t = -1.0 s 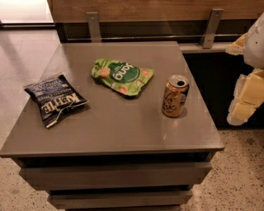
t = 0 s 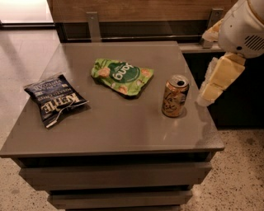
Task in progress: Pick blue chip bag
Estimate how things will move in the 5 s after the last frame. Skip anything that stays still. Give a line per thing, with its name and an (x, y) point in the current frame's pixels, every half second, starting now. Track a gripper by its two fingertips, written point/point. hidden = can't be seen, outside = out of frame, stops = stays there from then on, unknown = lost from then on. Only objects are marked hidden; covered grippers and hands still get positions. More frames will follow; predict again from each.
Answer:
robot gripper: (203, 103)/(204, 37) (178, 97)/(183, 34) (167, 96)/(173, 34) (150, 94)/(158, 35) (128, 95)/(140, 40) (106, 95)/(123, 45) (90, 96)/(107, 49) (75, 97)/(91, 53) (65, 102)/(78, 61) (58, 109)/(71, 71) (52, 113)/(64, 82)

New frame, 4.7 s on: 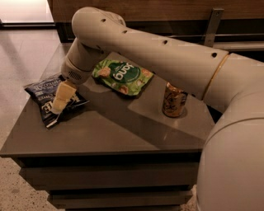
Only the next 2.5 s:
blue chip bag: (56, 99) (54, 98) (54, 95) (56, 87) (56, 73) (55, 64)
robot gripper: (55, 112)/(68, 74) (51, 114)/(62, 86) (51, 108)/(59, 91) (53, 97)/(58, 89) (53, 83)/(58, 75) (52, 75)/(57, 67)

